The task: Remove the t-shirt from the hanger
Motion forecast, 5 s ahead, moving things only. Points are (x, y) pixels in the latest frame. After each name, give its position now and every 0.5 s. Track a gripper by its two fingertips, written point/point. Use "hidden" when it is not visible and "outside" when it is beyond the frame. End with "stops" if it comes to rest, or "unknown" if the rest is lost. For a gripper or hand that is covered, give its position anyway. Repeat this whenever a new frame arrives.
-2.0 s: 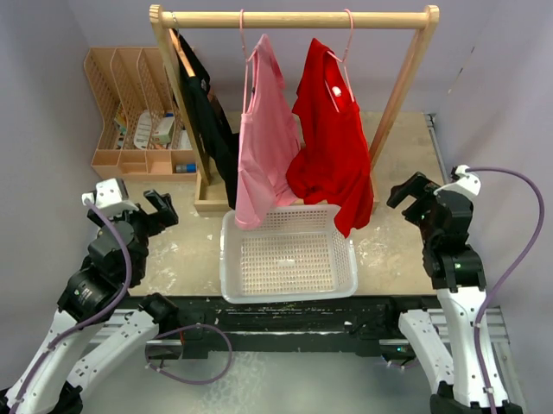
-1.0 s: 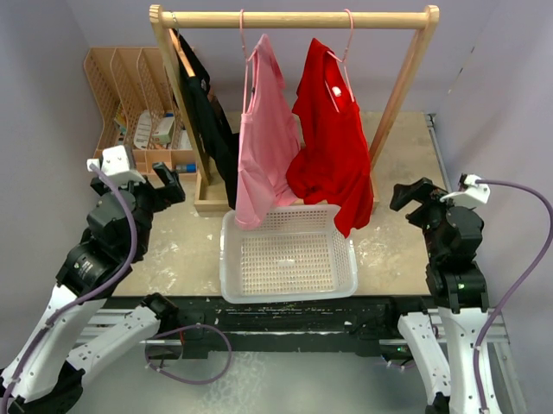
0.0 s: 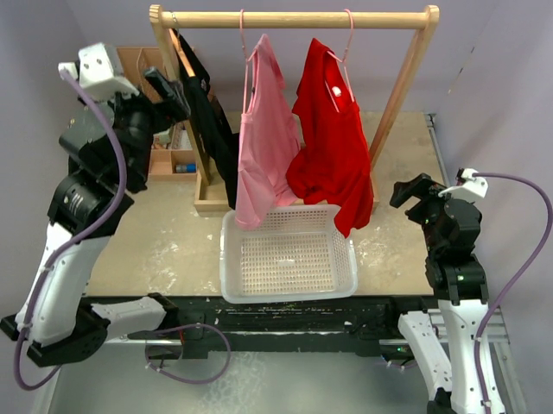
black t-shirt: (213, 126) (213, 126) (213, 126) (213, 126) (213, 126) (213, 126) (213, 126) (214, 125) (215, 122) (214, 114) (214, 106)
orange hanger: (188, 67) hidden hidden hidden hidden hidden hidden hidden hidden hidden (200, 53)
robot's left gripper: (140, 92)/(180, 82) (189, 73)/(208, 69) (179, 68)/(207, 61) (189, 65)/(216, 57) (184, 63)/(211, 54) (181, 65)/(207, 56) (181, 63)/(206, 54) (184, 60)/(197, 55) (197, 53)/(199, 52) (201, 54)/(204, 53) (200, 45)/(203, 44)
robot's right gripper: (397, 182)/(426, 196) (393, 184)/(421, 196) (387, 185)/(415, 196) (385, 185)/(412, 196) (382, 188)/(409, 198) (380, 188)/(407, 198) (379, 187)/(406, 197) (377, 188)/(403, 198) stops

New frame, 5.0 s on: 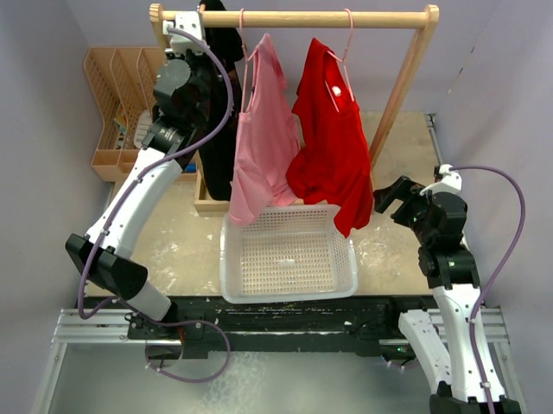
black t-shirt: (214, 106) (215, 102) (212, 109) (201, 137) (187, 157) (170, 176) (166, 213) (168, 231) (174, 225) stops
orange hanger: (200, 53) (200, 50) (190, 60) (182, 94) (162, 121) (133, 149) (136, 181) (143, 197) (153, 190) (154, 187) (154, 186)
robot's left gripper: (200, 44)/(203, 44) (203, 43)/(206, 43) (190, 49)/(193, 49) (188, 78)/(191, 78) (167, 104)/(171, 105) (135, 128)/(138, 129) (134, 166)/(137, 166) (147, 188)/(150, 189) (152, 183)/(155, 184) stops
robot's right gripper: (376, 191)/(402, 201) (376, 191)/(403, 201) (375, 191)/(402, 201) (377, 190)/(404, 200) (378, 183)/(405, 193) (382, 157)/(410, 162) (347, 131)/(375, 127) (263, 132)/(293, 118) (209, 155)/(225, 141) (191, 152)/(209, 136) (176, 152)/(201, 132)

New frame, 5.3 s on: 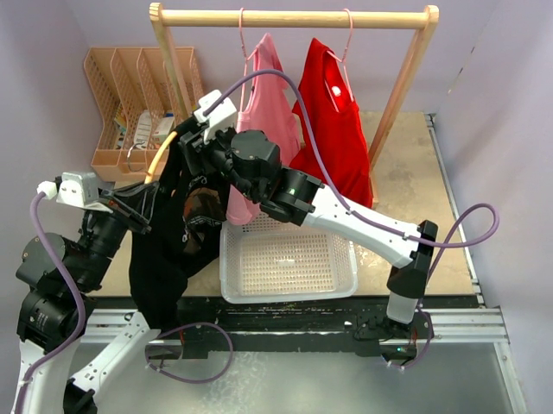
black t-shirt: (175, 221) (175, 223) (175, 223) (177, 221) (180, 223) (187, 220) (196, 228) (198, 246) (206, 250) stops
orange hanger: (155, 185) (155, 185) (155, 187) (160, 189) (162, 189) (163, 181) (166, 157) (173, 145) (183, 147) (200, 103) (206, 76)
robot's left gripper: (154, 178)/(156, 179) (154, 179)/(156, 179) (153, 181)/(156, 182) (157, 191)/(160, 192) (158, 196)/(161, 196) (149, 202)/(151, 203) (153, 199)/(155, 200) (164, 171)/(166, 172) (177, 156)/(180, 156) (197, 91)/(200, 91) (207, 62)/(210, 62)
robot's right gripper: (180, 142)/(200, 128) (179, 140)/(196, 129) (202, 126)/(202, 126) (234, 94)/(234, 94) (236, 100)/(236, 100) (240, 118)/(240, 118) (250, 123)/(250, 123) (217, 177)/(217, 177) (225, 189)/(225, 189) (222, 195)/(222, 195) (220, 199)/(220, 199)

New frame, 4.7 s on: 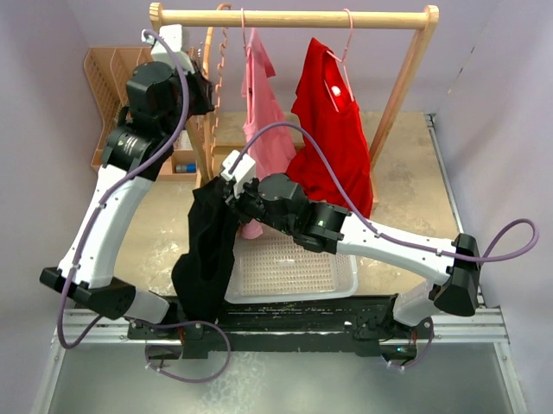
black t-shirt: (206, 250) (206, 250) (206, 250) (206, 250) (206, 250) (206, 247) (217, 223) (277, 195) (294, 198) (287, 219) (281, 245)
orange hanger: (208, 86) (206, 71) (195, 65) (191, 65) (195, 81) (197, 84) (202, 85) (206, 85) (203, 85) (197, 85) (198, 88)
pink t-shirt: (265, 136) (265, 136) (265, 136) (265, 136) (264, 136) (264, 136) (263, 133) (260, 117) (261, 116) (264, 124) (264, 135)
robot's left gripper: (208, 83)/(210, 83) (207, 56)/(210, 56) (199, 42)/(202, 42) (190, 48)/(193, 47) (178, 57)/(210, 47) (142, 65)/(178, 56) (130, 104)/(166, 102) (135, 121)/(170, 119) (147, 127)/(180, 127) (158, 135)/(189, 135) (165, 144)/(196, 144)
robot's right gripper: (221, 196)/(221, 196) (219, 199)/(219, 199) (221, 205)/(221, 205) (220, 206)/(220, 206) (220, 205)/(220, 205) (213, 192)/(213, 192) (207, 152)/(207, 152) (307, 67)/(307, 67) (330, 71)/(330, 71) (311, 127)/(311, 127) (278, 207)/(278, 207)

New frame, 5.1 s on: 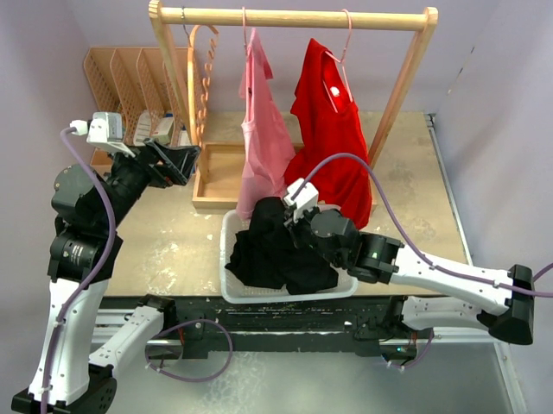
pink t-shirt: (264, 138) (264, 138) (265, 138) (265, 138) (265, 138) (265, 138) (265, 138) (262, 137) (257, 135) (255, 130) (243, 137)
pink hanger: (249, 75) (250, 75) (251, 75) (251, 75) (251, 75) (251, 75) (251, 75) (249, 74) (247, 71) (242, 67) (225, 74)
robot's left gripper: (168, 144)/(199, 146) (181, 141)/(209, 148) (186, 114)/(214, 125) (202, 94)/(228, 102) (225, 80)/(250, 89) (240, 66)/(269, 75) (238, 68)/(266, 74) (250, 71)/(256, 72) (253, 65)/(253, 65) (250, 60)/(250, 60) (233, 66)/(233, 66)
robot's right gripper: (283, 216)/(283, 216) (312, 241)/(312, 241) (326, 258)/(329, 257) (317, 254)/(336, 249) (314, 237)/(333, 232) (306, 230)/(321, 225) (309, 229)/(323, 224) (307, 229)/(321, 224) (305, 230)/(319, 225) (304, 230)/(319, 225) (297, 223)/(311, 218)

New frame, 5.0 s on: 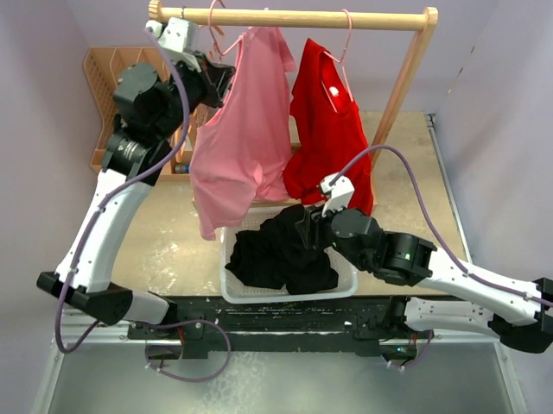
pink t-shirt: (243, 136) (232, 149) (234, 180) (235, 194) (238, 196) (239, 196) (239, 196) (239, 195) (240, 196) (242, 194) (246, 186)
pink hanger: (226, 74) (214, 91) (222, 133) (233, 145) (238, 146) (240, 146) (240, 146) (238, 145) (240, 146) (240, 150) (239, 154)
robot's left gripper: (232, 66)/(232, 66) (220, 87)/(220, 87) (231, 130)/(231, 130) (240, 142)/(240, 142) (247, 142)/(247, 142) (248, 141)/(248, 141) (247, 141)/(247, 141) (246, 141)/(246, 141) (246, 142)/(246, 142) (246, 148)/(246, 148) (247, 158)/(247, 158)
robot's right gripper: (297, 223)/(310, 217) (283, 193)/(293, 190) (279, 161)/(300, 156) (270, 135)/(299, 131) (265, 130)/(287, 127) (257, 127)/(279, 123) (254, 129)/(274, 126) (261, 129)/(281, 126) (260, 124)/(278, 122) (281, 115)/(281, 115) (321, 102)/(321, 102)

